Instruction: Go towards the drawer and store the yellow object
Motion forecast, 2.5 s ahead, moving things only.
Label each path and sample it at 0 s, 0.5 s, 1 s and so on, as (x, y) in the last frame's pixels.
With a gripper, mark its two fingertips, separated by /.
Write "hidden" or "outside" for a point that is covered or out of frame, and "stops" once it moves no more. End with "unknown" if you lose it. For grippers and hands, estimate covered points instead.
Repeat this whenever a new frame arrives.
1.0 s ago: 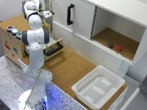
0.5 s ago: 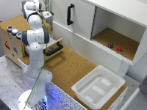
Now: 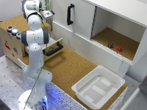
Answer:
small yellow object: hidden hidden (41, 33) (42, 38) (42, 42) (43, 45)
gripper: (39, 24)/(36, 25) (42, 25)/(40, 26) (43, 31)/(41, 32) (42, 36)/(40, 37) (44, 40)/(41, 41) (45, 40)/(42, 41)

